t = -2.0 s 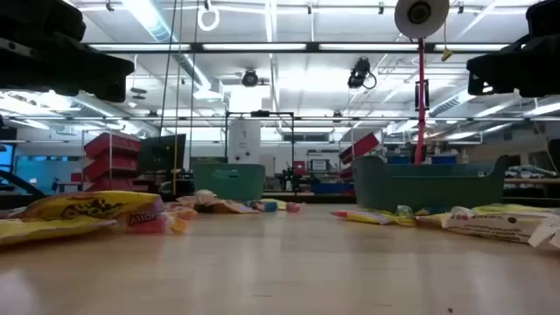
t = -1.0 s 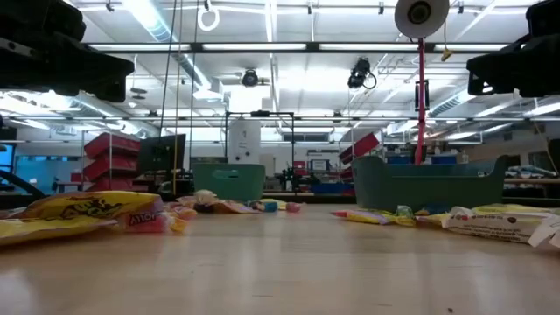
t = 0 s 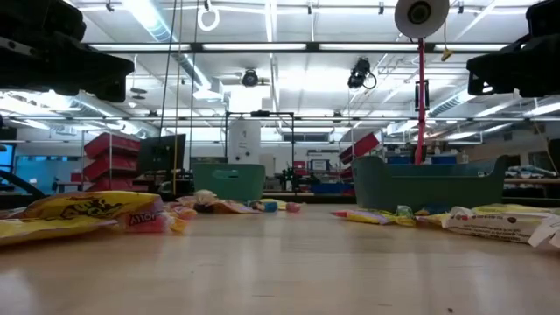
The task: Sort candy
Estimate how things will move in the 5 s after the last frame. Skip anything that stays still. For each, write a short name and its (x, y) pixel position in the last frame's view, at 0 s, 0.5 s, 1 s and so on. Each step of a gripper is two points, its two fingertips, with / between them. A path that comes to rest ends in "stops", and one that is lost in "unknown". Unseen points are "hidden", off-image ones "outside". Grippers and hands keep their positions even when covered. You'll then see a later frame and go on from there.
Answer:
robot's left gripper: (131, 66)/(131, 66) (132, 17)/(131, 16) outside outside (139, 2)/(138, 1) (164, 29)/(164, 28) (180, 91)/(180, 91) (170, 111)/(169, 110) (90, 146)/(90, 145) (79, 170)/(78, 170) (82, 174)/(81, 173)
robot's right gripper: (471, 67)/(470, 67) (471, 54)/(470, 54) (469, 40)/(469, 41) (459, 12)/(459, 12) outside outside outside outside (359, 5)/(359, 5) (358, 9)/(358, 9) (358, 11)/(358, 11)

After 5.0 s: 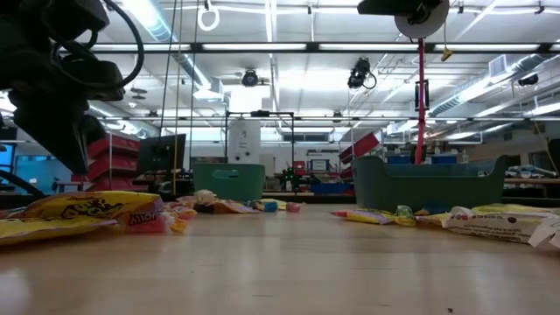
blue wrapped candy: hidden hidden hidden hidden hidden hidden hidden hidden (165, 107) (205, 48) (217, 77)
robot's left gripper: (82, 174)/(81, 173) (84, 178)/(75, 174) (82, 193)/(74, 190) (77, 209)/(68, 206) (81, 213)/(73, 211) (76, 214)/(73, 213) (77, 214)/(73, 213) (82, 201)/(78, 200) (146, 131)/(143, 130) (202, 43)/(203, 44) (215, 85)/(216, 86)

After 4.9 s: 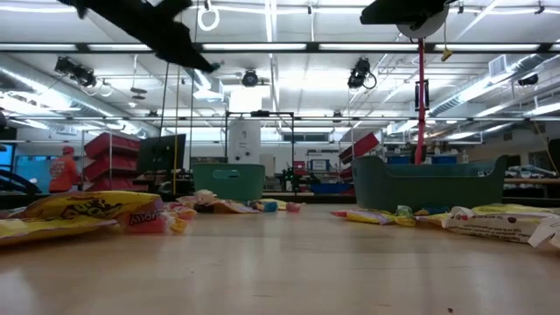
blue wrapped candy: (214, 66) (227, 121) (226, 143) (224, 161) hidden hidden hidden hidden hidden hidden hidden
robot's left gripper: (211, 72)/(212, 73) (224, 123)/(225, 123) (223, 154)/(223, 154) (220, 164)/(220, 164) (218, 165)/(218, 166) (217, 165)/(217, 166) (216, 165)/(217, 166) (203, 146)/(204, 144) (183, 109)/(180, 101) (147, 146)/(138, 138) (182, 173)/(178, 174)

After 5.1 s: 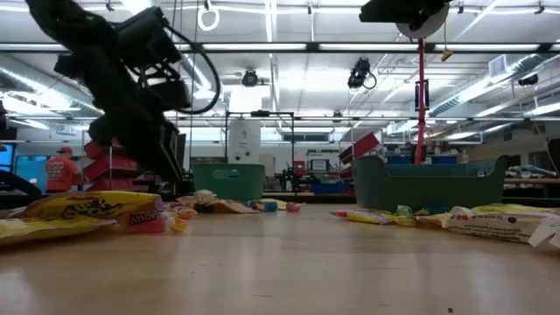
robot's left gripper: (179, 181)/(174, 183) (177, 191)/(175, 194) (177, 193)/(175, 197) (169, 199)/(167, 203) (179, 188)/(177, 192) (183, 190)/(181, 194) (180, 201)/(178, 205) (180, 207)/(179, 212) (179, 210)/(178, 212) stops

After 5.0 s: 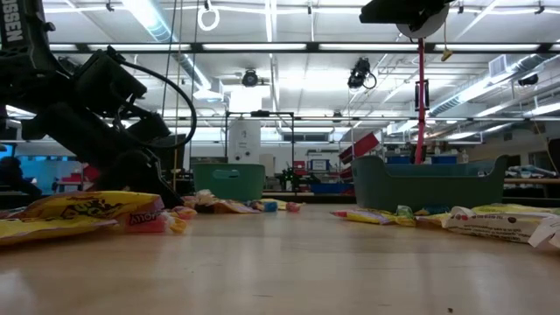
red wrapped candy: (179, 207) (183, 205) (187, 199) (201, 171) (225, 103) (233, 87) (231, 109) (227, 138) (220, 150) (225, 162) (225, 162)
robot's left gripper: (177, 211)/(177, 212) (178, 206)/(178, 207) (181, 202)/(181, 202) (191, 176)/(192, 175) (219, 101)/(220, 100) (230, 84)/(231, 85) (225, 107)/(226, 107) (222, 142)/(222, 142) (215, 148)/(215, 148) (218, 160)/(218, 160) (218, 161)/(219, 161)

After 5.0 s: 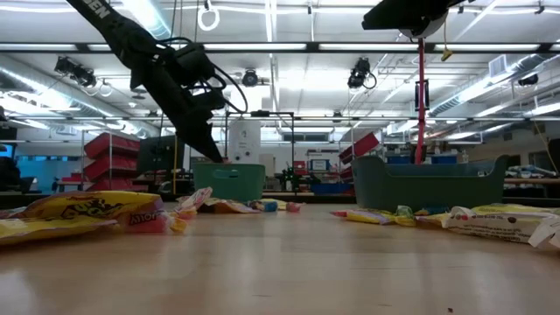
robot's left gripper: (218, 161)/(219, 161) (218, 161)/(219, 161) (217, 162)/(219, 161) (223, 145)/(225, 142) (199, 103)/(192, 91) (176, 85)/(158, 75) (195, 126)/(180, 124) (190, 156)/(175, 159) (191, 178)/(175, 183) (191, 197)/(175, 204) (192, 212)/(177, 220)
robot's right gripper: (363, 22)/(363, 27) (363, 22)/(363, 27) (363, 22)/(363, 27) (363, 22)/(363, 27) (363, 21)/(362, 26) (363, 20)/(362, 24) (368, 16)/(367, 21) (371, 9)/(370, 15) stops

